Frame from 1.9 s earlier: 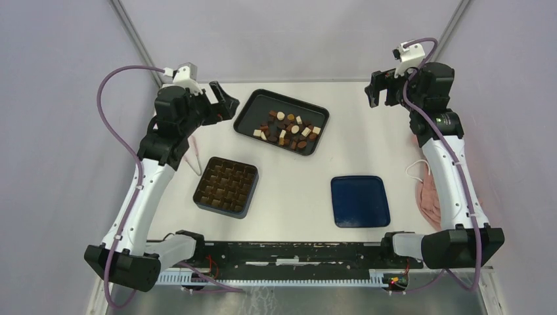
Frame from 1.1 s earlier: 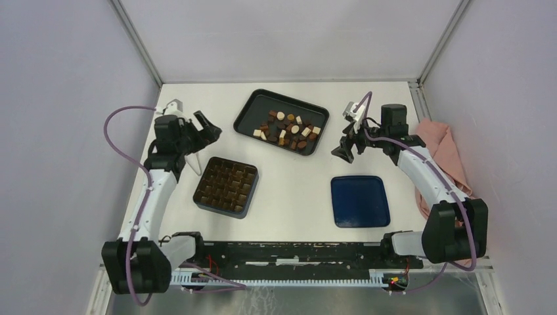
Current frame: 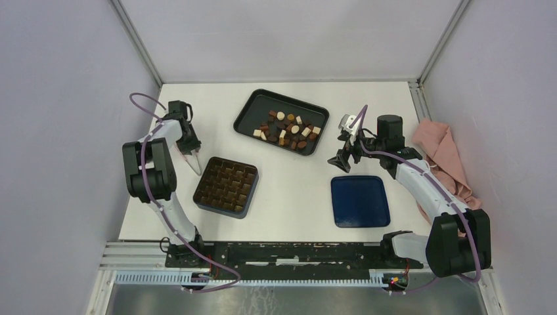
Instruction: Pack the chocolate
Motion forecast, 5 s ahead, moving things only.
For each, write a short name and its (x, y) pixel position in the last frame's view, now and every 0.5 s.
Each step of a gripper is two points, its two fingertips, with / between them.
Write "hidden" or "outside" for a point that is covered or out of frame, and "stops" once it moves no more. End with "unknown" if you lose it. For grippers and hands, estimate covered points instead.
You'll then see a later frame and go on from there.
pink-tipped metal tongs: (191, 157) (221, 154) (251, 150) (280, 147) (300, 156) (311, 161) (314, 162) (314, 162) (314, 161) (313, 156) (312, 153)
robot's left gripper: (192, 153)/(197, 151) (195, 150)/(195, 150) (223, 111)/(223, 111) (285, 150)/(285, 150) (305, 164)/(305, 164) (315, 169)/(315, 169) (318, 170)/(318, 170) (319, 176)/(319, 176) (301, 154)/(306, 176) (290, 169)/(297, 188) (304, 162)/(309, 182)
robot's right gripper: (328, 160)/(337, 139) (328, 161)/(336, 139) (318, 164)/(324, 143) (314, 159)/(316, 144) (314, 160)/(311, 147) (308, 156)/(307, 146) (306, 149)/(305, 149) (302, 153)/(302, 153) (304, 152)/(304, 151) (303, 142)/(303, 142) (301, 143)/(301, 143)

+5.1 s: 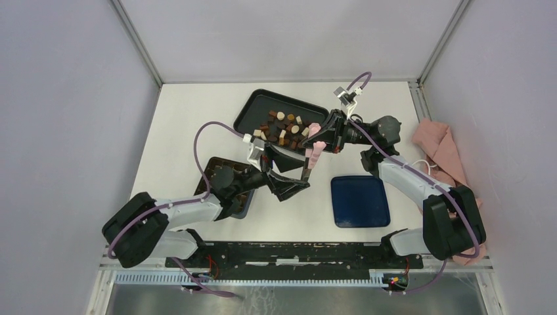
pink-tipped metal tongs: (312, 152) (311, 152) (311, 153) (311, 154) (311, 154) (312, 155) (312, 155) (312, 154) (312, 153) (311, 152) (302, 144)
robot's left gripper: (305, 163)/(309, 182) (313, 161)/(314, 174) (314, 160)/(315, 172) (315, 160)/(317, 174) (317, 166)/(320, 180) (317, 165)/(320, 178) (316, 162)/(319, 175) (317, 162)/(319, 175) (317, 162)/(319, 173) (317, 162)/(319, 170) (308, 157)/(309, 164)
robot's right gripper: (301, 143)/(301, 143) (299, 144)/(299, 144) (299, 144)/(299, 144) (299, 144)/(299, 144) (299, 144)/(299, 144) (300, 146)/(300, 146) (300, 146)/(300, 146) (301, 146)/(301, 146) (301, 146)/(301, 146) (302, 147)/(301, 144) (308, 154)/(304, 141)

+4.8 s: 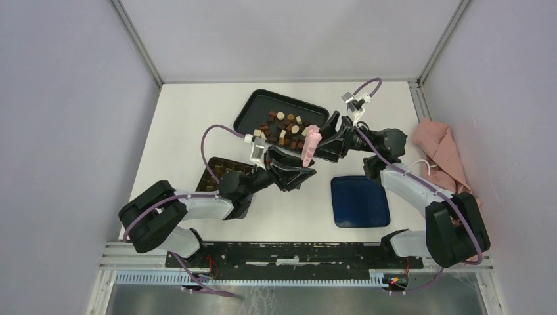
pink-tipped metal tongs: (309, 151) (288, 131) (269, 118) (263, 124) (258, 129) (256, 130) (257, 129) (258, 129) stops
robot's left gripper: (314, 161)/(316, 169) (287, 140)/(289, 145) (269, 129)/(276, 128) (249, 143)/(258, 143) (249, 139)/(257, 140) (249, 135)/(257, 136) (250, 135)/(258, 136) (252, 137)/(260, 137) stops
robot's right gripper: (306, 151)/(303, 141) (320, 151)/(319, 135) (324, 153)/(331, 138) (326, 155)/(333, 140) stops

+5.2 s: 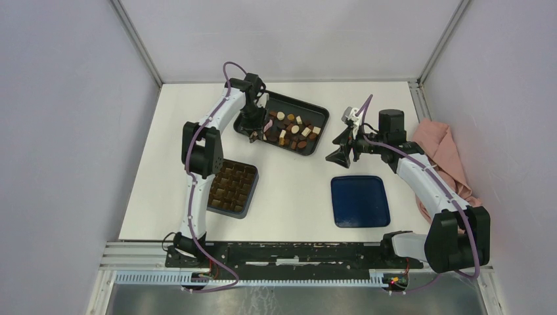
pink-tipped metal tongs: (262, 131) (262, 130) (262, 128) (255, 138) (244, 156) (236, 172) (237, 182) (238, 184) (238, 184) (238, 184) (238, 177)
dark chocolate piece: (269, 123) (269, 121) (268, 118) (262, 127) (253, 141) (246, 156) (247, 167) (249, 170) stops
robot's left gripper: (255, 139)/(263, 140) (255, 139)/(262, 140) (256, 137)/(262, 137) (255, 132)/(261, 133) (246, 144)/(253, 145) (230, 185)/(237, 185) (234, 190)/(241, 190) (234, 193)/(240, 193) (234, 193)/(241, 193) (234, 192)/(241, 193) (236, 186)/(241, 186)

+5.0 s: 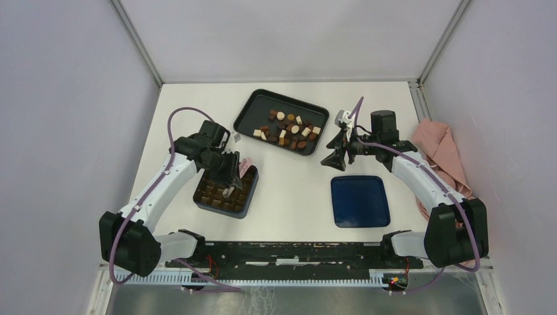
pink-tipped metal tongs: (238, 177) (237, 164) (237, 151) (236, 143) (233, 144) (236, 149) (247, 151) (259, 141) (264, 127) stops
square compartment box: (225, 187) (225, 187) (225, 187) (226, 187) (226, 187) (248, 192) (262, 195) stops
dark chocolate piece: (251, 173) hidden hidden hidden hidden hidden (280, 173) stops
robot's left gripper: (236, 186)/(241, 186) (242, 165)/(247, 165) (241, 152)/(245, 152) (236, 151)/(240, 151) (234, 153)/(239, 153) (237, 159)/(242, 159) (247, 159)/(251, 159) (260, 150)/(264, 150) (262, 135)/(266, 135) (258, 132)/(265, 133) (257, 133)/(265, 134)
robot's right gripper: (321, 162)/(326, 147) (309, 196)/(303, 174) (271, 211)/(259, 202) (254, 204)/(243, 198) (253, 199)/(247, 197) (275, 197)/(270, 195) (297, 200)/(284, 191) (310, 163)/(309, 142) (315, 169)/(317, 148) stops

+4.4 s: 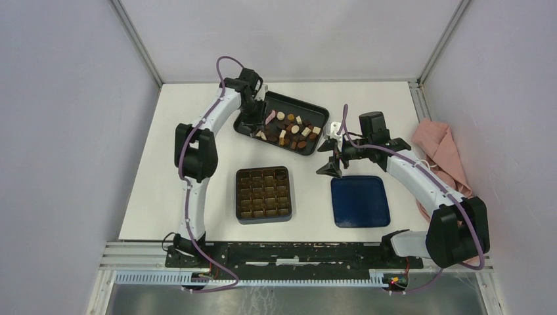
pink-tipped metal tongs: (264, 124) (264, 125) (264, 126) (265, 126) (265, 126) (265, 127) (264, 121) (259, 133) (250, 165) (254, 183) (260, 191)
brown chocolate piece: (271, 117) (271, 117) (271, 117) (271, 117) (271, 117) (271, 117) (270, 109) (267, 117) (259, 146) (264, 163) (270, 171)
robot's left gripper: (258, 132)/(265, 132) (257, 133)/(265, 133) (260, 133)/(267, 133) (259, 135)/(266, 136) (260, 135)/(266, 136) (260, 136)/(266, 137) (259, 130)/(265, 131) (257, 141)/(262, 142) (245, 174)/(251, 175) (254, 196)/(260, 197) (253, 200)/(259, 201)

